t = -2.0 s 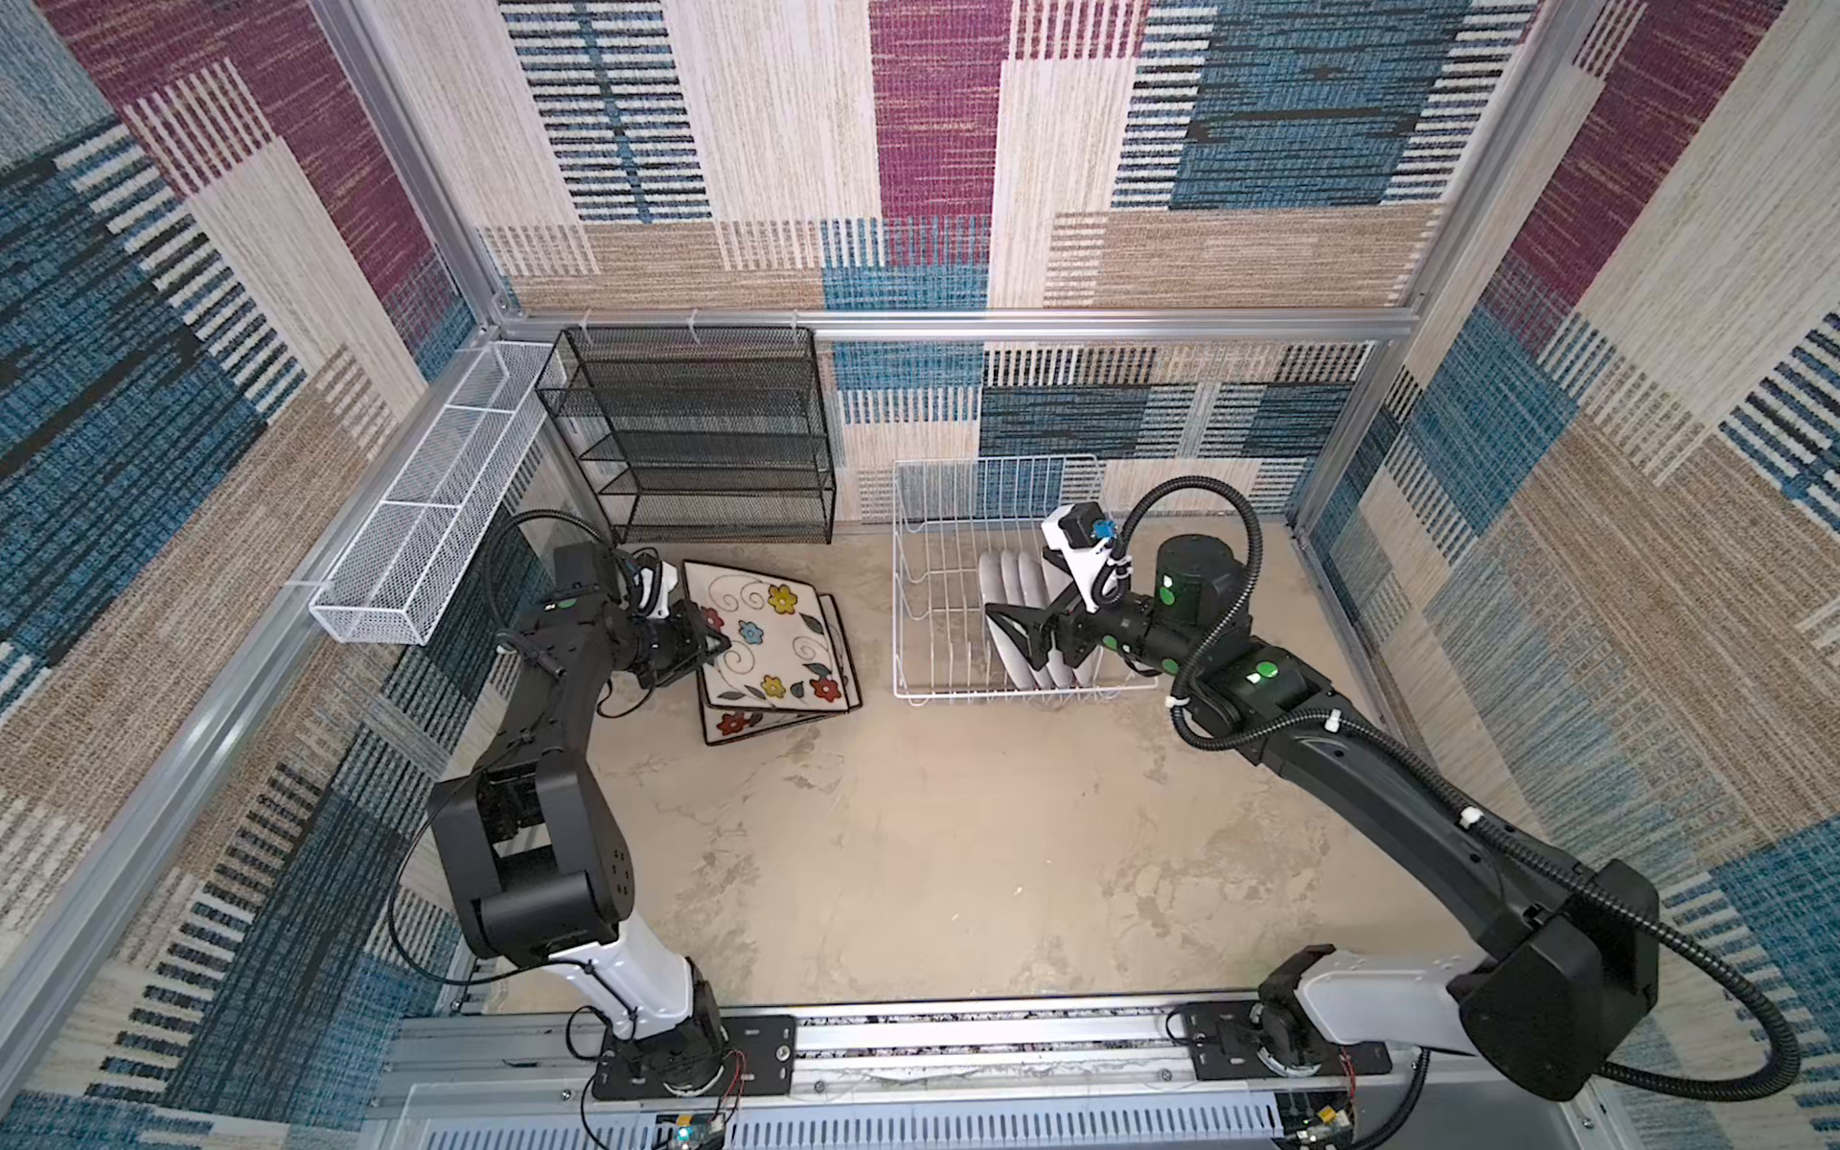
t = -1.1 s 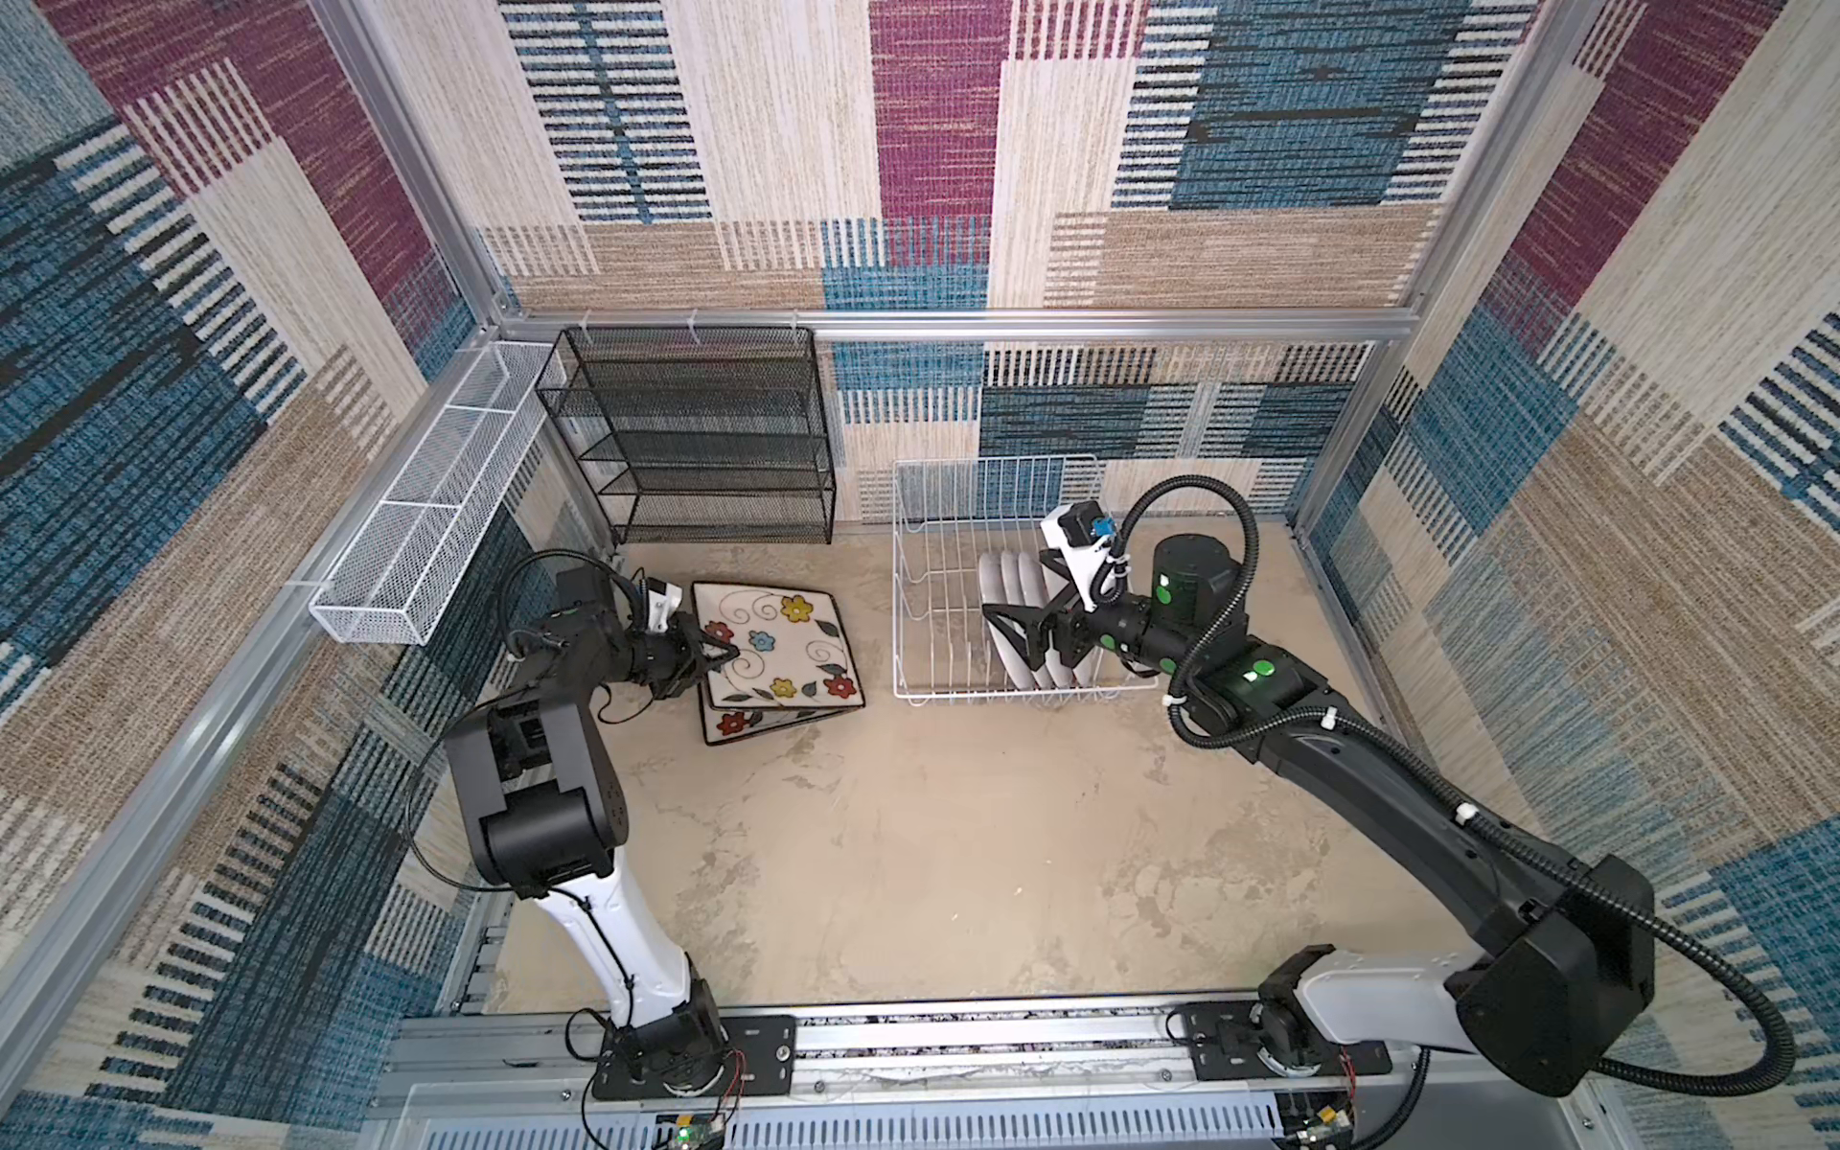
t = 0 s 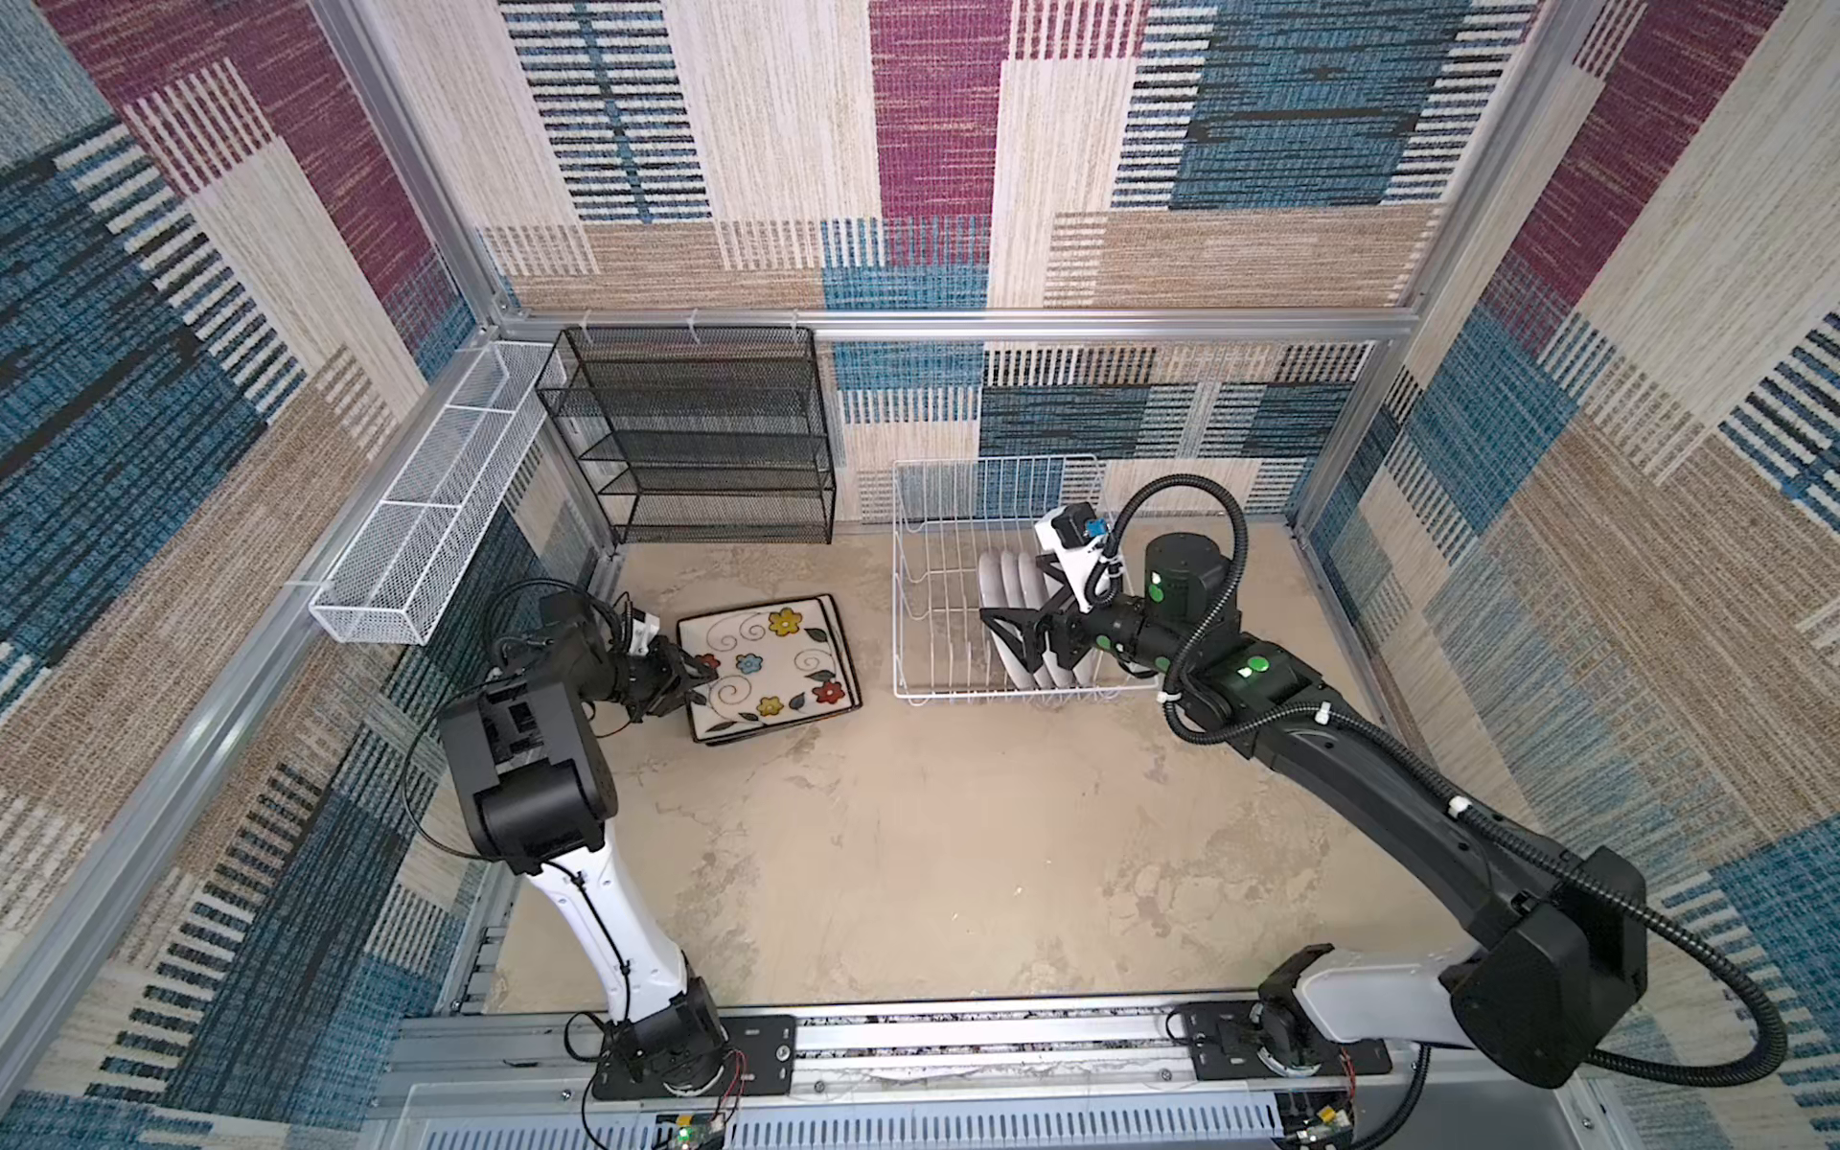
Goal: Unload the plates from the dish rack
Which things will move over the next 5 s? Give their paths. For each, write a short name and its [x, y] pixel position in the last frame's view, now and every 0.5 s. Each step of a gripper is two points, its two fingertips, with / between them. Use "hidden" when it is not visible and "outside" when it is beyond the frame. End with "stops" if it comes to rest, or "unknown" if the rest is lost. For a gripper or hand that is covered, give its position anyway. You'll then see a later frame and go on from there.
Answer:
robot's left gripper: [707, 689]/[718, 675] [701, 689]/[714, 673] [683, 676]/[707, 652] [693, 612]/[728, 590] [753, 590]/[798, 579] [855, 596]/[898, 589] [943, 610]/[977, 604] [979, 615]/[998, 609] [990, 615]/[1004, 611] [996, 615]/[1005, 612] [1009, 617]/[1013, 615]
robot's right gripper: [982, 613]/[1035, 563] [982, 615]/[1035, 565] [984, 615]/[1038, 565] [993, 620]/[1048, 568] [1013, 638]/[1073, 591] [1023, 642]/[1086, 599] [1044, 646]/[1108, 614] [1054, 639]/[1118, 612] stops

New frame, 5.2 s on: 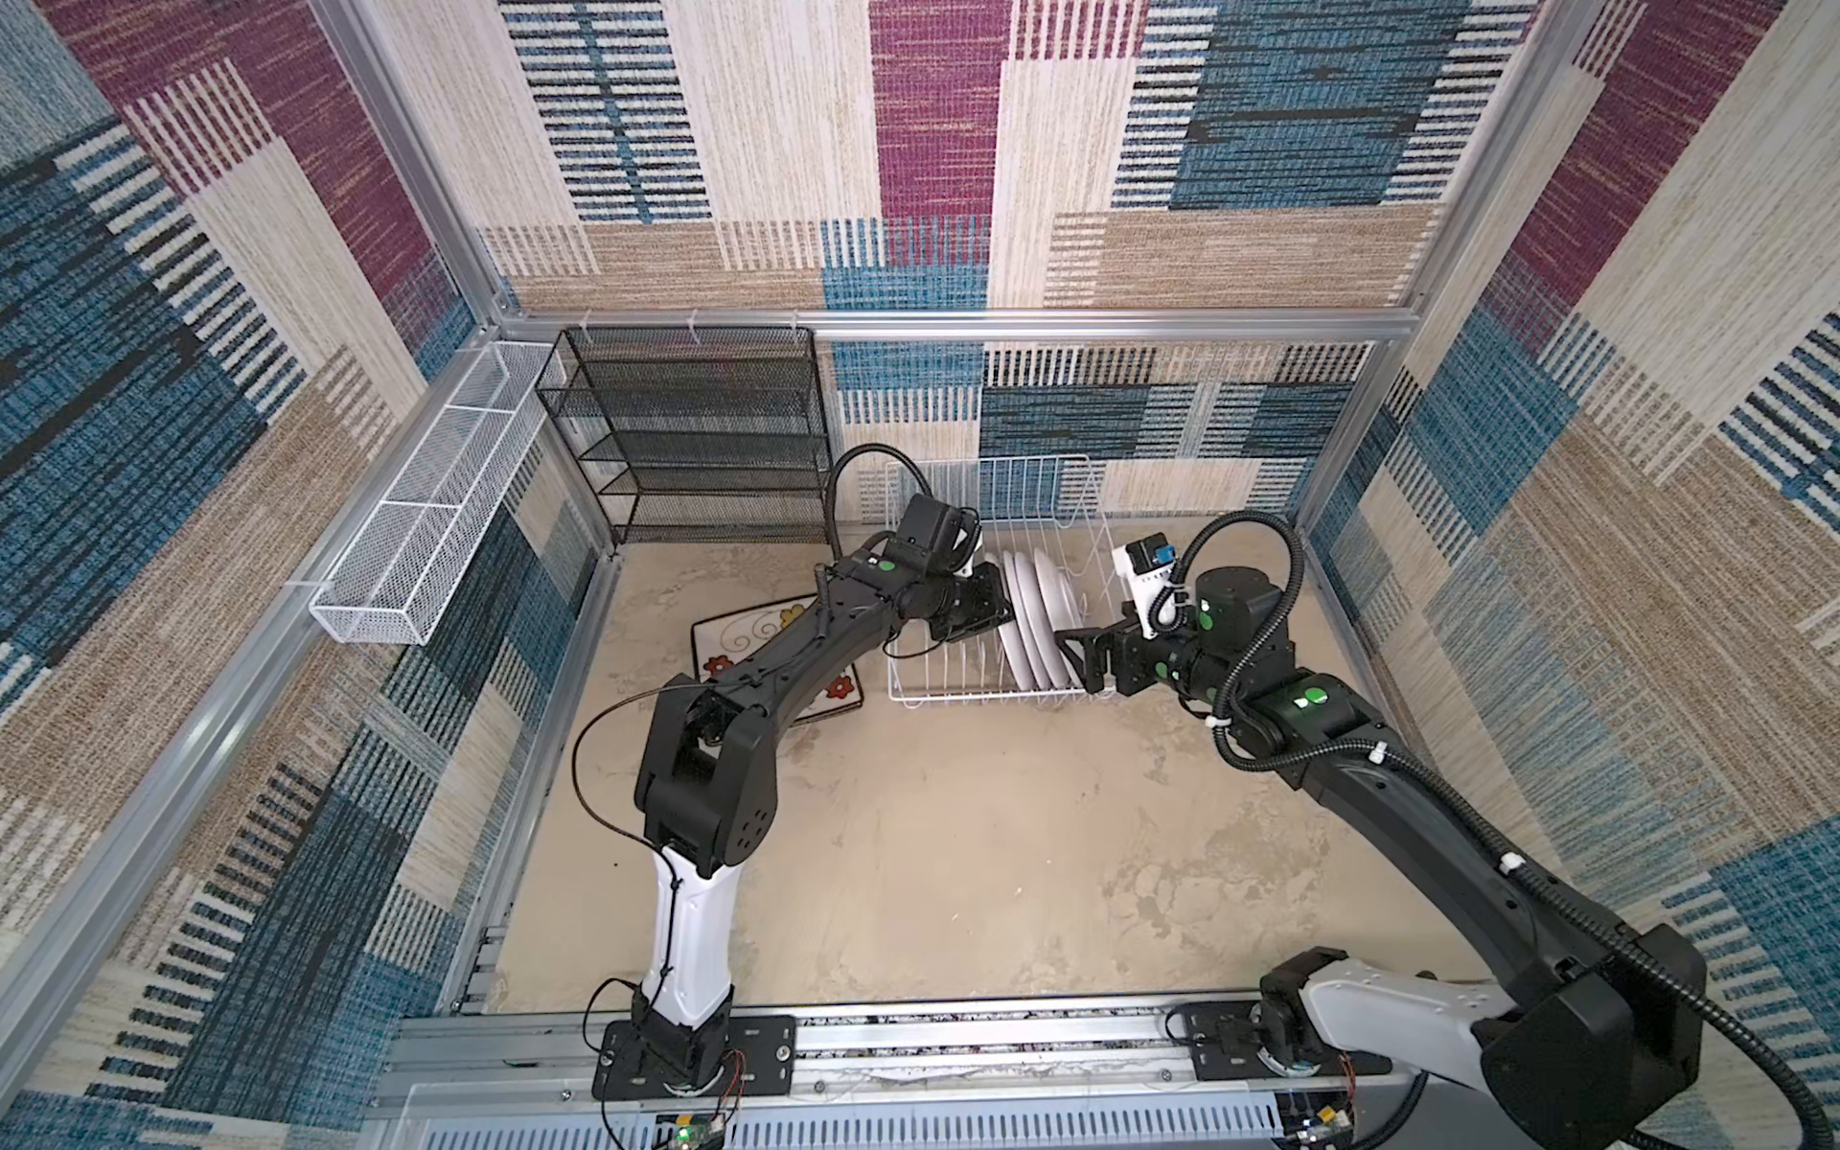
round plate with red characters: [1009, 621] [1004, 617] [998, 612] [986, 604] [955, 576] [933, 563] [922, 566] [947, 574] [957, 563] stops
robot's left gripper: [1009, 615]/[1012, 613] [1010, 607]/[1013, 605] [1002, 601]/[1005, 599] [984, 592]/[987, 591] [960, 567]/[963, 565] [911, 569]/[915, 570] [909, 614]/[912, 617] [944, 632]/[945, 636] stops
robot's right gripper: [1058, 636]/[1122, 609] [1061, 632]/[1126, 606] [1061, 625]/[1127, 599] [1058, 617]/[1122, 593] [1047, 580]/[1110, 566] [1025, 535]/[1080, 535] [997, 502]/[1038, 513] [985, 523]/[1020, 539] [988, 546]/[1014, 560] stops

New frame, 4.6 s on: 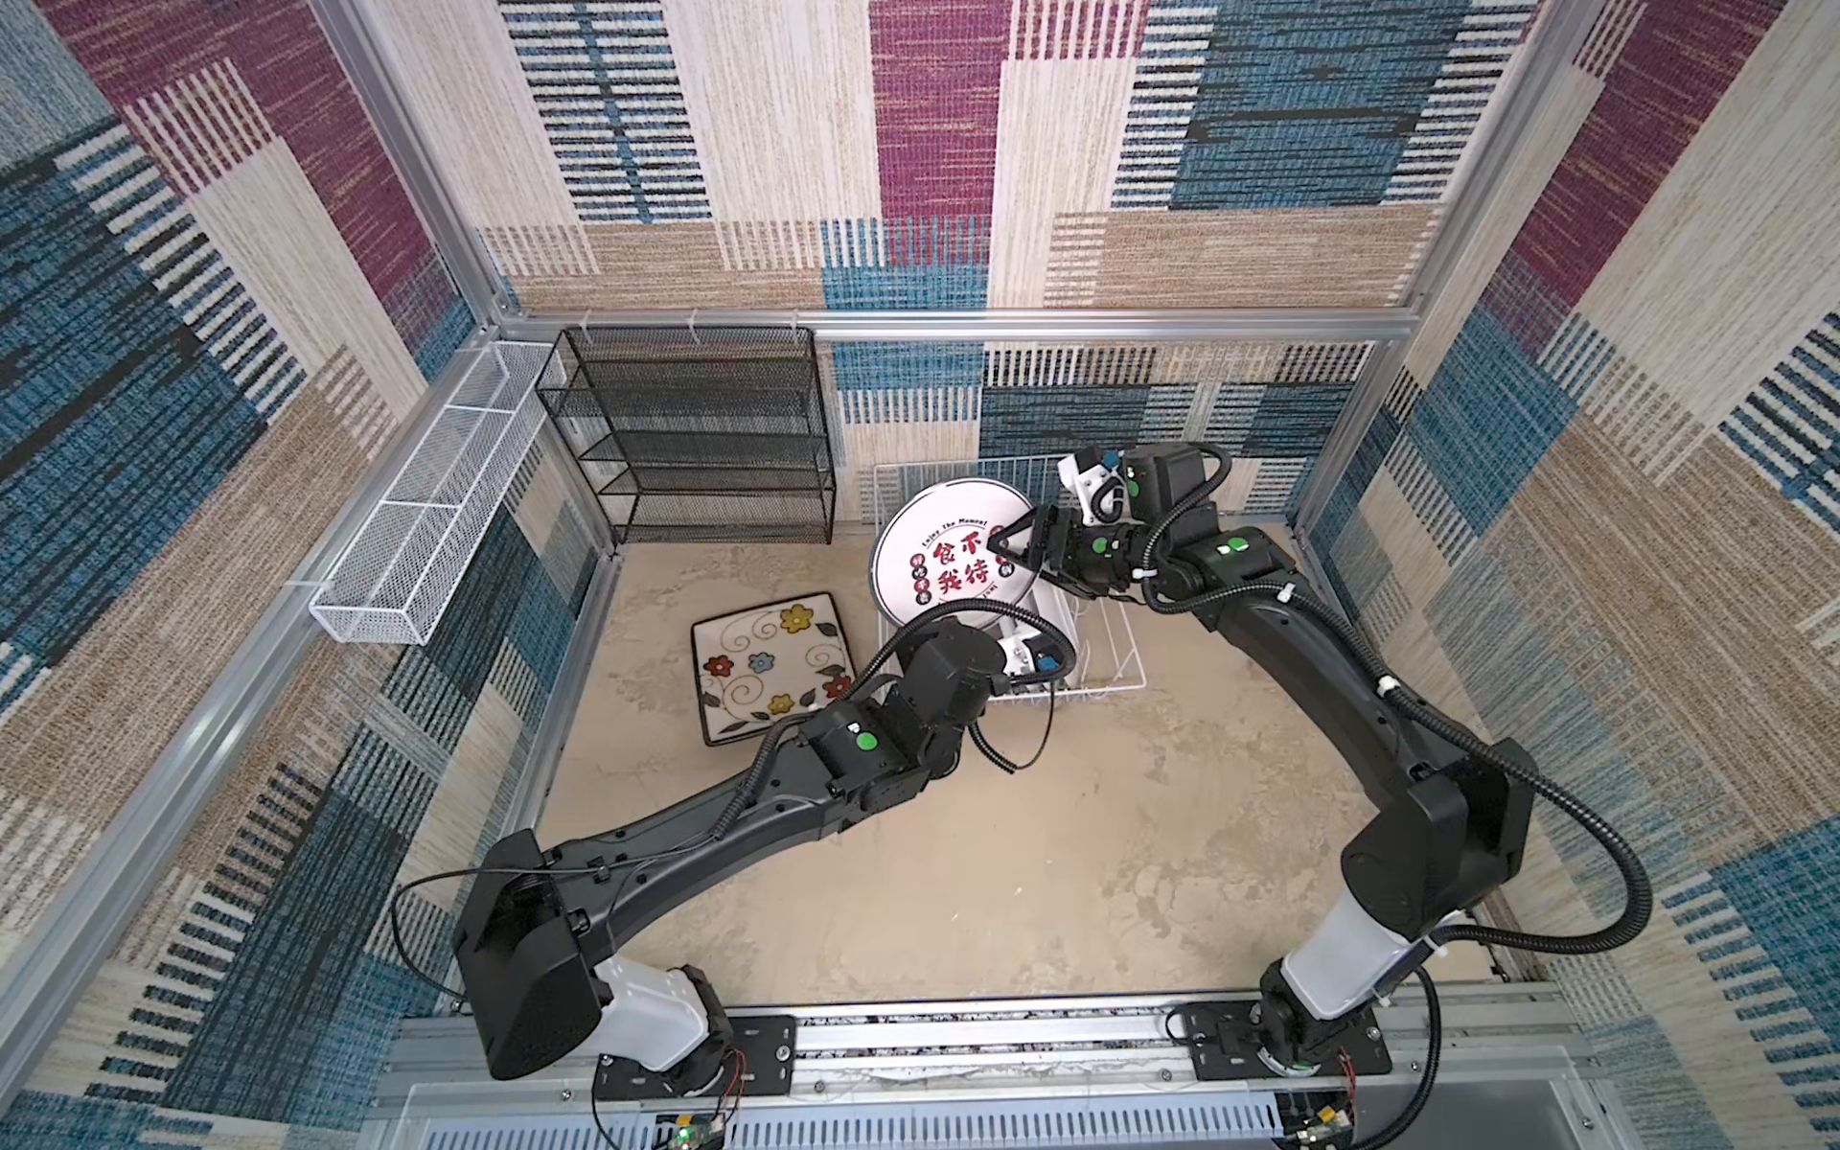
round plate with red characters: [955, 561] [958, 564] [963, 562] [971, 552] [979, 541] [981, 539] [976, 550] [975, 552] [938, 554] [911, 647] [901, 764]
robot's left gripper: [950, 620]/[951, 624] [951, 626]/[953, 630] [949, 625]/[952, 635] [916, 583]/[958, 642] [845, 545]/[909, 562] [881, 575]/[921, 557] [916, 572]/[932, 559] [925, 566]/[925, 565] [888, 566]/[890, 564] [850, 639]/[852, 637] [846, 783]/[849, 781]
robot's right gripper: [991, 542]/[1027, 564] [997, 546]/[1012, 555] [1008, 553]/[1012, 556] [1034, 517]/[1037, 520] [1038, 519]/[1041, 522] [1031, 529]/[1035, 532] [1023, 537]/[1026, 540] [1021, 538]/[1023, 541] [1027, 519]/[1058, 533] [1058, 559]/[1113, 529] [1049, 670]/[1086, 597]

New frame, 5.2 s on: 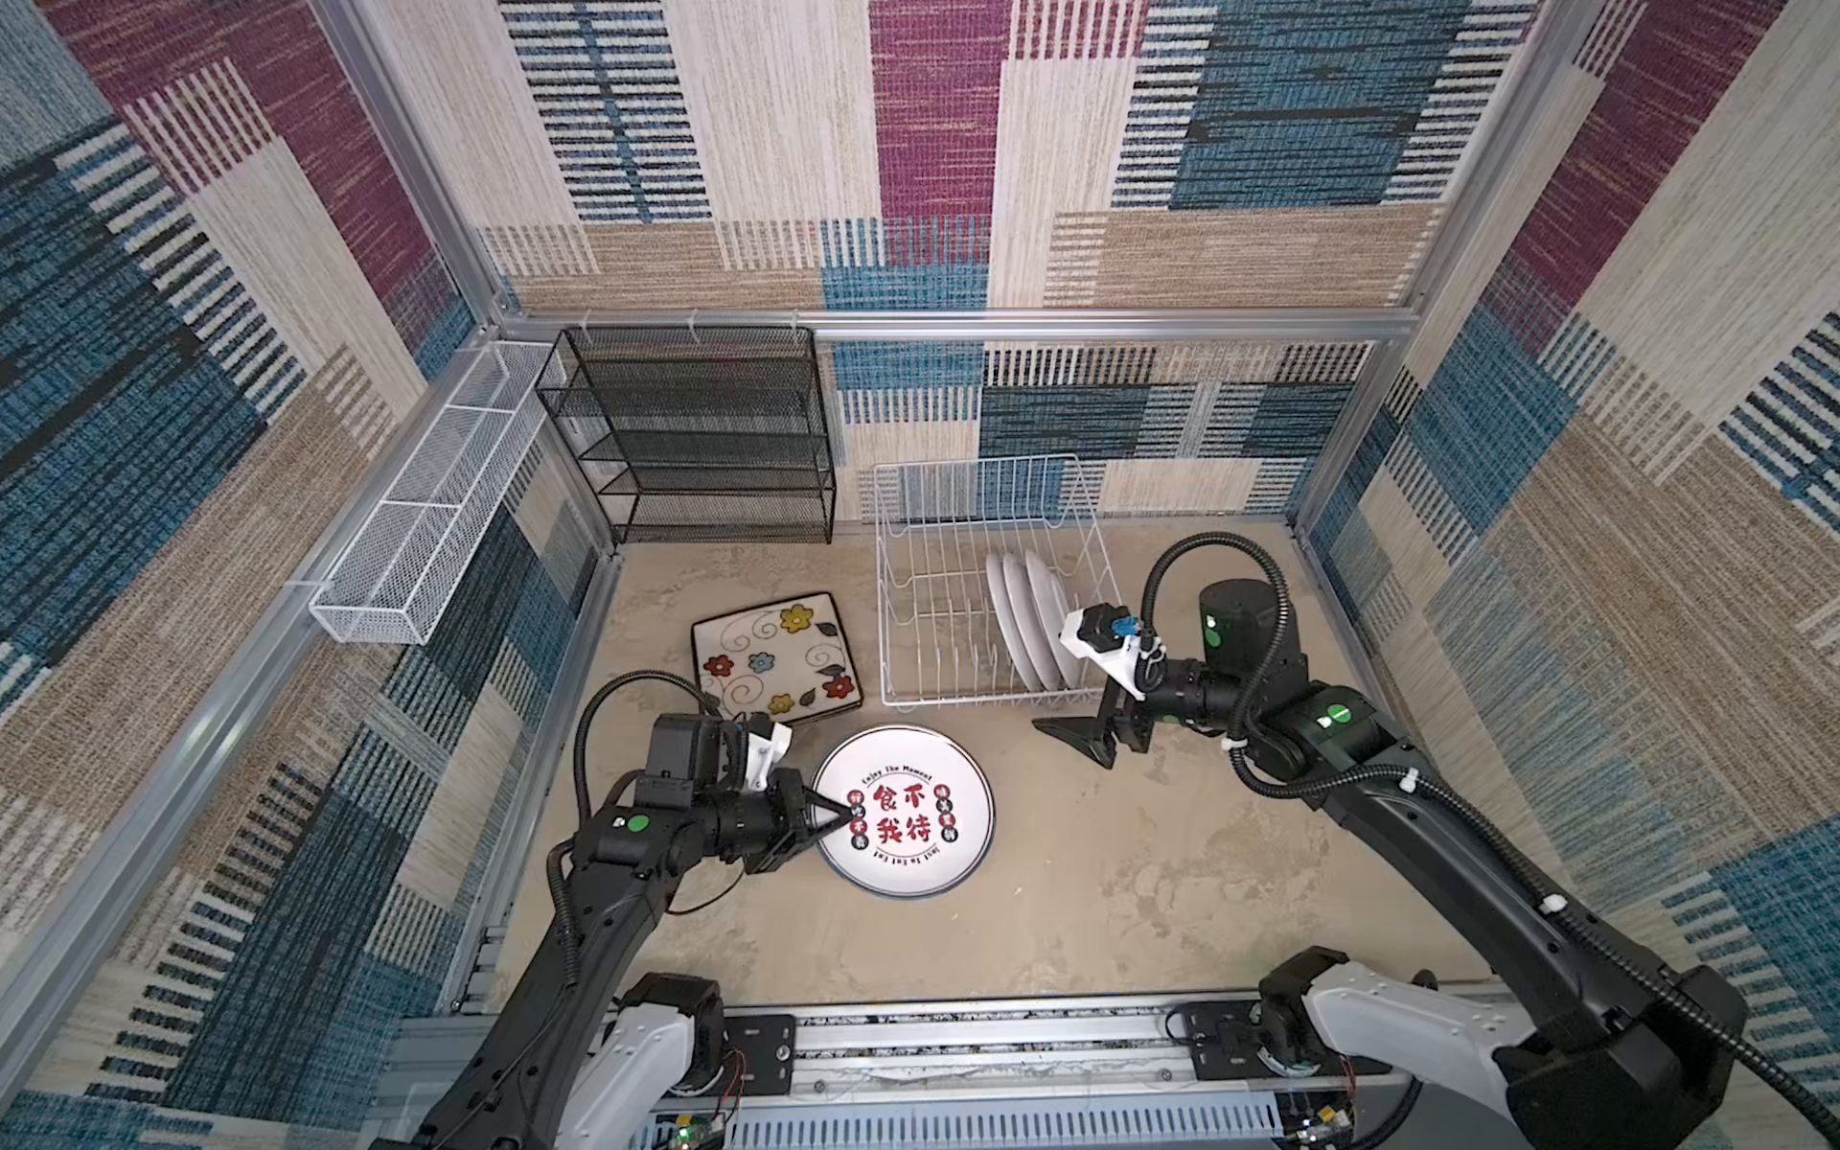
robot's left gripper: [847, 818]/[849, 815] [851, 851]/[853, 848] [867, 842]/[869, 840] [872, 843]/[880, 833] [860, 844]/[883, 819] [841, 856]/[873, 828] [807, 820]/[844, 792] [806, 694]/[846, 670] [892, 640]/[933, 624] [964, 623]/[995, 611] [981, 621]/[1002, 612]
robot's right gripper: [1036, 720]/[1062, 639] [1036, 756]/[1053, 673] [1033, 762]/[1048, 680] [1031, 769]/[1045, 687] [1031, 772]/[1044, 691] [1032, 771]/[1045, 690] [1036, 768]/[1051, 685] [1035, 742]/[1060, 661] [1048, 701]/[1088, 633] [1066, 692]/[1111, 632] [1072, 687]/[1120, 628]

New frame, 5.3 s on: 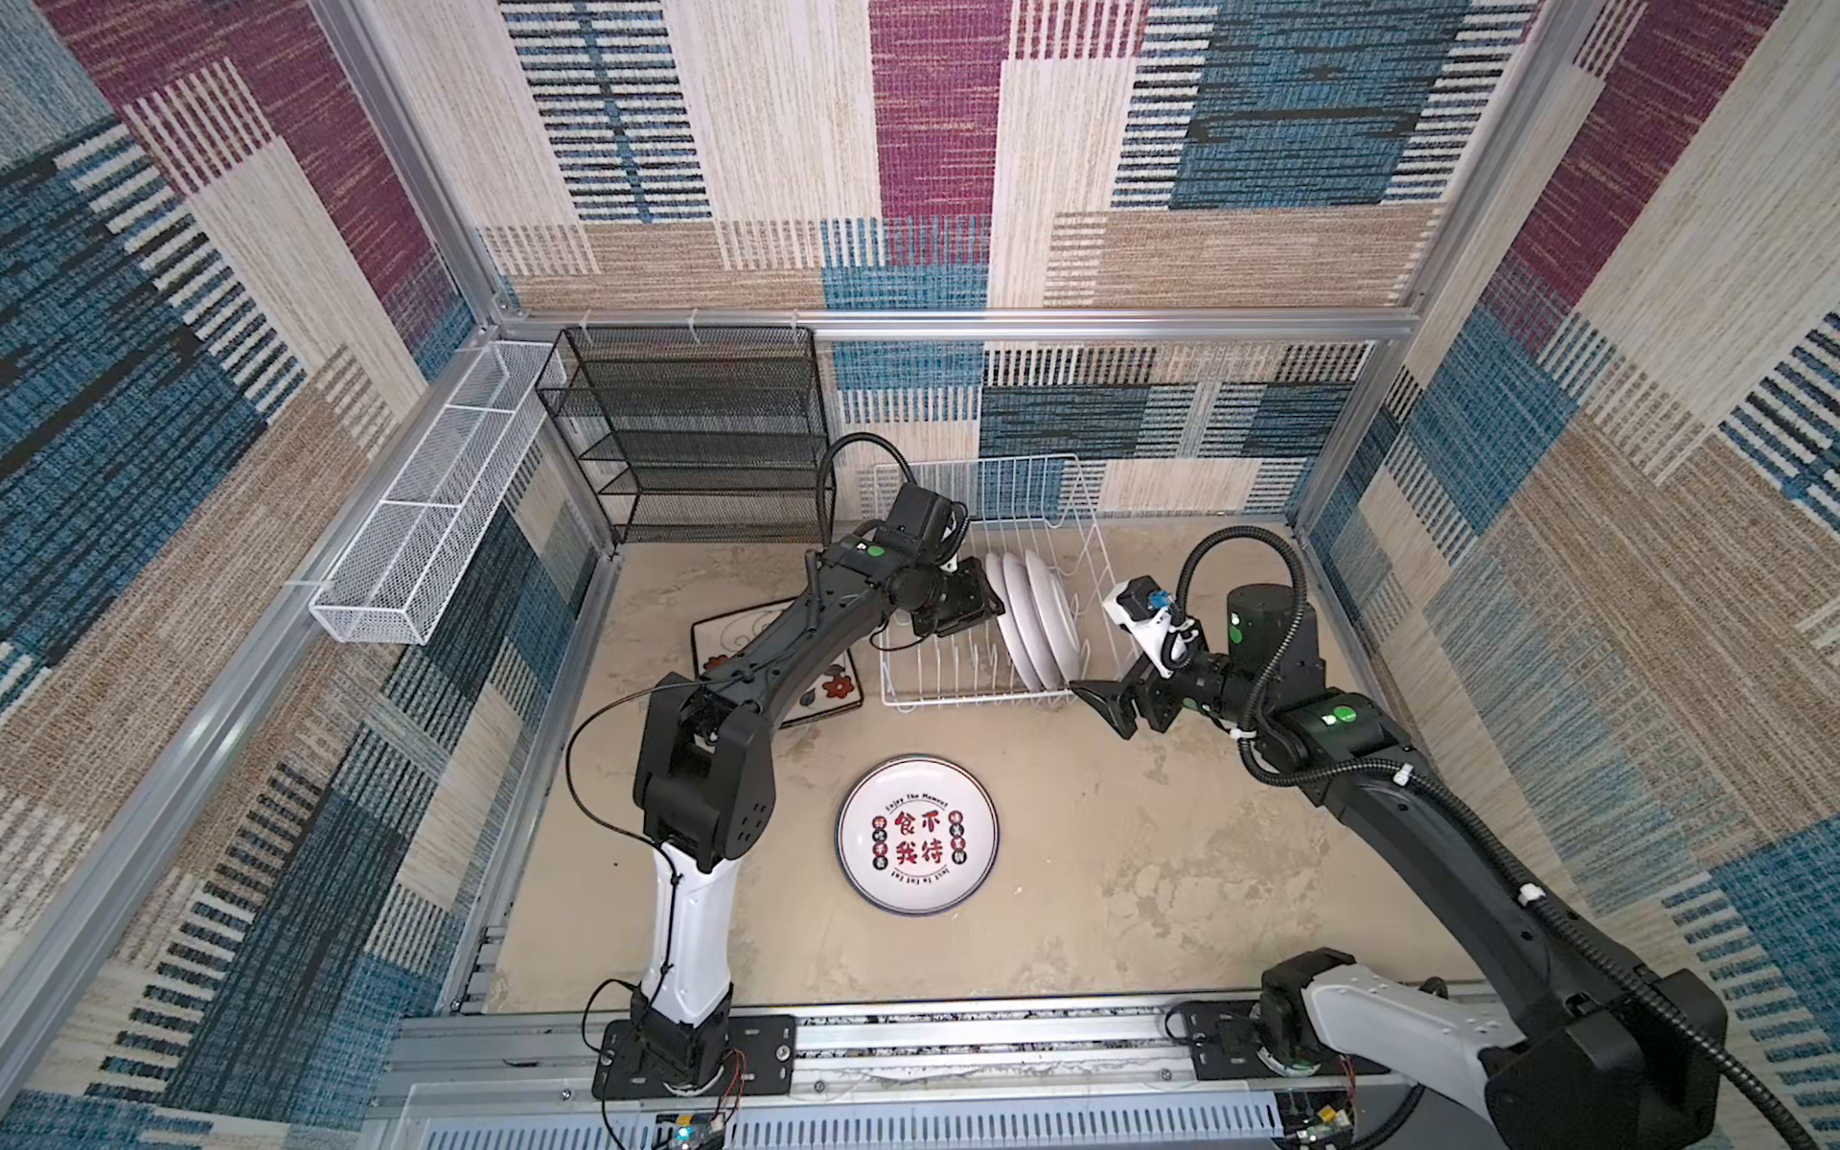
round plate with orange sunburst: [1015, 621] [1015, 621] [1015, 621] [1014, 620] [1012, 618] [1009, 615] [1001, 614] [991, 609] [968, 589] [926, 555] [914, 569]
robot's left gripper: [984, 618]/[1004, 610] [990, 613]/[1008, 604] [999, 608]/[1010, 603] [1012, 603]/[1015, 601] [1010, 602]/[1013, 600] [1011, 595]/[1014, 593] [1005, 592]/[1008, 590] [990, 582]/[993, 580] [969, 566]/[972, 564] [927, 551]/[930, 551] [901, 620]/[904, 624]
robot's right gripper: [1073, 684]/[1120, 625] [1073, 681]/[1121, 623] [1073, 681]/[1122, 622] [1074, 680]/[1123, 623] [1074, 680]/[1123, 622] [1073, 677]/[1122, 620] [1072, 670]/[1123, 613] [1072, 661]/[1125, 607] [1071, 645]/[1126, 599] [1060, 582]/[1114, 563] [1040, 526]/[1080, 534]

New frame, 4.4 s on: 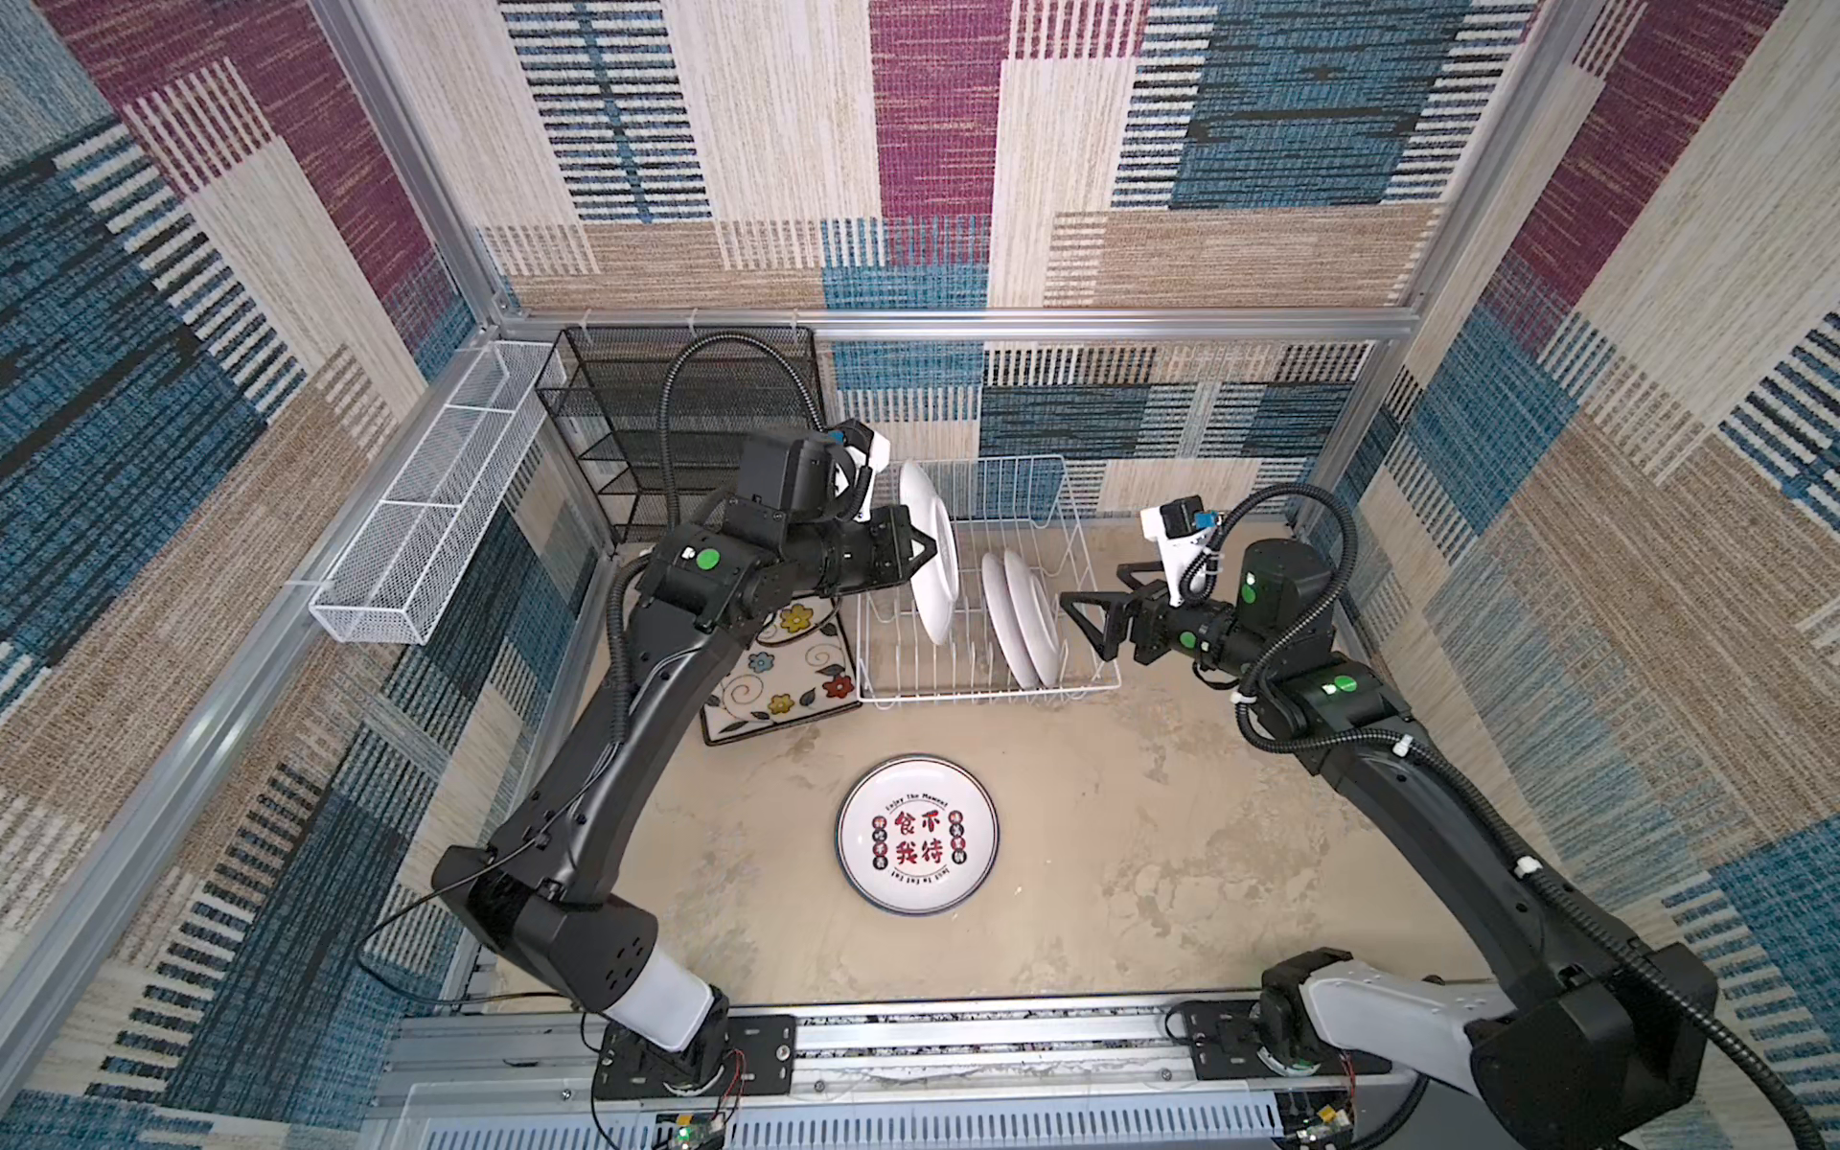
round plate with orange sunburst: [929, 552] [917, 566] [939, 586] [948, 591] [961, 584] [976, 566] [987, 558] [984, 562] [974, 570] [969, 579] [961, 590]
robot's left gripper: [932, 549]/[935, 549] [899, 604]/[903, 607] [924, 657]/[925, 661] [932, 649]/[932, 652] [933, 654]/[933, 658] [912, 613]/[929, 666] [806, 568]/[876, 605] [861, 579]/[901, 565] [907, 595]/[926, 578] [923, 584]/[924, 583] [909, 587]/[911, 584]
robot's right gripper: [1063, 597]/[1118, 571] [1044, 534]/[1088, 538] [1024, 534]/[1054, 550] [1001, 572]/[1023, 583] [1008, 588]/[1011, 590] [1026, 564]/[1029, 566] [1046, 548]/[1049, 550] [1041, 553]/[1044, 555] [1029, 562]/[1032, 564] [1021, 568]/[1024, 570] [1023, 549]/[1040, 558]

